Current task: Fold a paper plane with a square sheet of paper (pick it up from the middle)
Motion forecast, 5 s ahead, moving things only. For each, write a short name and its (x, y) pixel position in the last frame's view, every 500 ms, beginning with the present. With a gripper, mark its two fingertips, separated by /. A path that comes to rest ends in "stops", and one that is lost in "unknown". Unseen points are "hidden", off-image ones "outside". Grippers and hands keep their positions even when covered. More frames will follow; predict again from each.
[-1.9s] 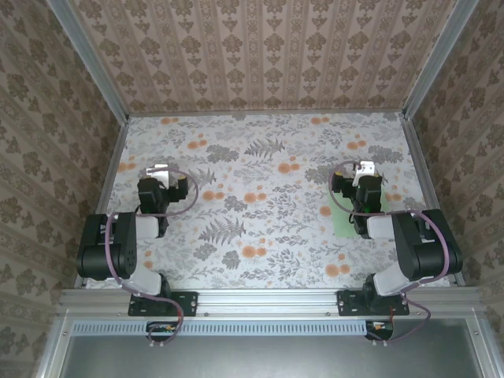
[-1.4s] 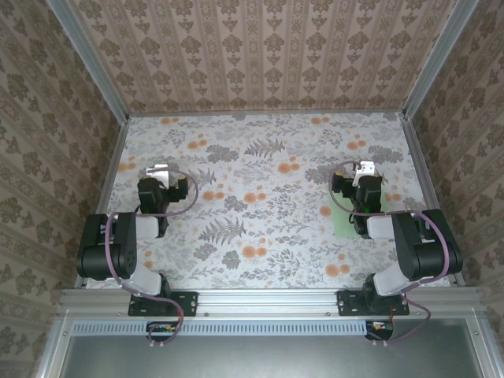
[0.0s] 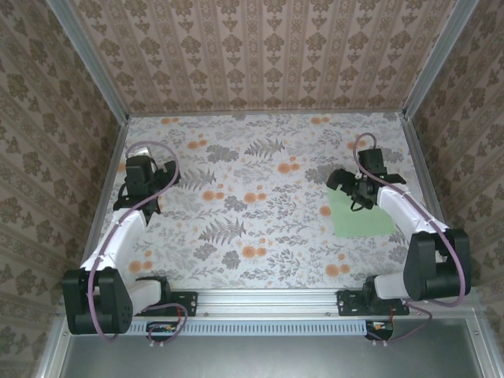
green square paper sheet: (361, 209) (361, 209) (322, 205) (299, 202) (299, 202) (296, 209) (293, 218) (290, 225) (290, 225) (285, 222) (260, 206)
robot's left gripper: (143, 175)/(170, 164) (152, 177)/(177, 166) (172, 169)/(195, 159) (190, 167)/(212, 159) (201, 175)/(221, 166) (210, 179)/(231, 170) (211, 180)/(231, 170) (211, 180)/(231, 170) (211, 180)/(231, 170) (211, 180)/(231, 170) (209, 196)/(227, 184)
robot's right gripper: (332, 184)/(356, 196) (324, 198)/(346, 212) (298, 195)/(320, 208) (263, 192)/(285, 201) (285, 185)/(308, 194) (277, 207)/(301, 215) (272, 220)/(298, 212) (275, 228)/(298, 218) (275, 229)/(297, 220) (278, 228)/(294, 221) (255, 206)/(263, 206)

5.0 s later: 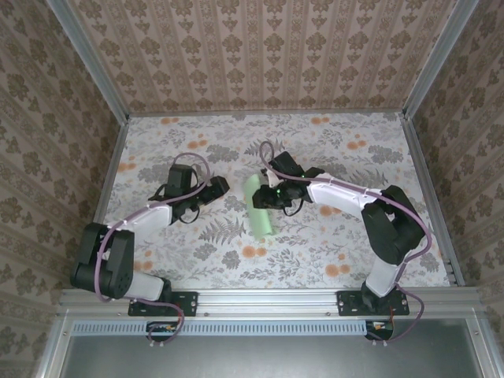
robot's left gripper: (209, 196)/(227, 184) (222, 196)/(235, 186) (239, 199)/(247, 193) (250, 199)/(255, 196) (245, 196)/(250, 193) (245, 196)/(249, 193) (244, 196)/(249, 193) (255, 196)/(258, 194) (260, 200)/(261, 199) stops
robot's right gripper: (254, 205)/(262, 206) (255, 200)/(266, 204) (264, 206)/(275, 209) (265, 207)/(276, 210) (267, 209)/(277, 211) (267, 210)/(277, 212) (266, 210)/(277, 213) (266, 210)/(278, 213) (266, 210)/(278, 213) (266, 210)/(278, 213) (269, 207)/(285, 211)

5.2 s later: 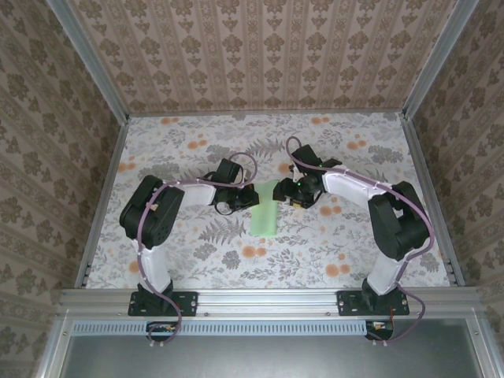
robot's right gripper: (275, 200)/(289, 204) (264, 204)/(265, 204) (267, 208)/(267, 208) (281, 208)/(282, 208) (262, 201)/(262, 201) (283, 202)/(283, 202) (263, 195)/(264, 196) (281, 190)/(281, 190) (266, 191)/(266, 192) (283, 181)/(283, 181) (268, 202)/(268, 202)

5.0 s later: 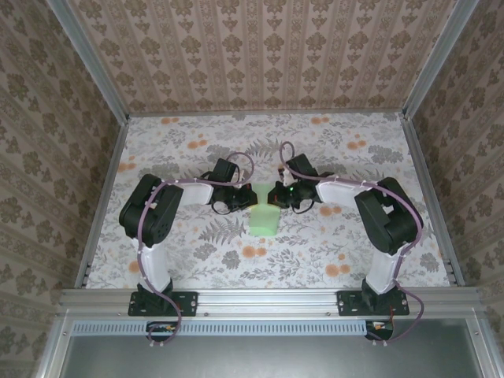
green square paper sheet: (265, 209) (265, 209) (265, 209) (265, 209) (263, 211) (260, 214) (258, 215) (256, 214) stops
robot's left gripper: (258, 204)/(258, 204) (258, 204)/(258, 204) (258, 205)/(258, 205) (258, 204)/(258, 204) (258, 204)/(258, 204) (254, 206)/(254, 206) (248, 205)/(251, 203) (247, 200)/(252, 197) (252, 196)/(254, 195) (265, 194)/(265, 194) (266, 200)/(266, 200)
robot's right gripper: (267, 202)/(268, 202) (269, 216)/(269, 216) (275, 222)/(275, 222) (268, 216)/(269, 216) (268, 228)/(269, 228) (283, 233)/(284, 233) (268, 206)/(268, 206) (262, 199)/(262, 199) (265, 199)/(265, 199) (265, 207)/(265, 207) (264, 211)/(265, 211)

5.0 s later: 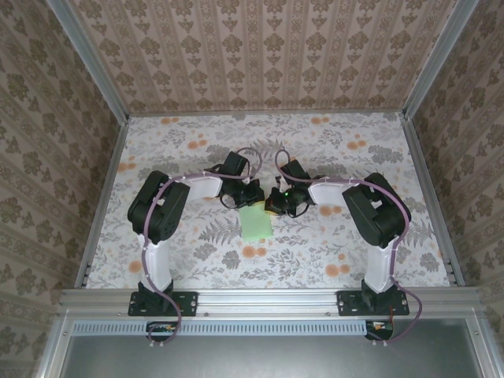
robot's left gripper: (266, 200)/(266, 200) (265, 201)/(265, 200) (265, 201)/(265, 201) (264, 200)/(264, 200) (264, 200)/(264, 200) (263, 200)/(263, 200) (269, 195)/(269, 195) (270, 200)/(270, 200) (263, 194)/(263, 194) (258, 183)/(258, 183) (247, 176)/(247, 176)
robot's right gripper: (264, 211)/(265, 211) (264, 211)/(264, 211) (263, 209)/(263, 209) (265, 220)/(266, 220) (271, 233)/(271, 233) (268, 225)/(268, 225) (265, 225)/(265, 225) (266, 224)/(266, 224) stops

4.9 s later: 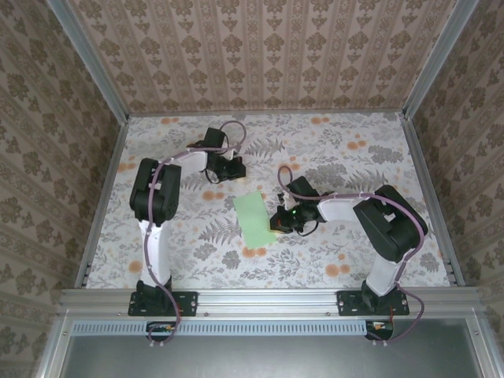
green square paper sheet: (254, 220) (254, 220) (255, 220) (255, 220) (255, 220) (256, 220) (258, 219) (265, 212) stops
robot's left gripper: (248, 175)/(248, 175) (263, 188)/(263, 188) (266, 194)/(266, 194) (265, 194)/(265, 194) (264, 189)/(267, 188) (221, 180)/(239, 171) (208, 206)/(226, 193) (230, 220)/(248, 209) (236, 216)/(254, 205) (243, 223)/(262, 212) (247, 232)/(263, 222)
robot's right gripper: (269, 230)/(269, 230) (260, 210)/(260, 210) (262, 213)/(262, 213) (271, 228)/(271, 228) (280, 241)/(281, 241) (259, 219)/(269, 219) (257, 210)/(267, 212) (268, 206)/(278, 211) (267, 191)/(275, 195) stops

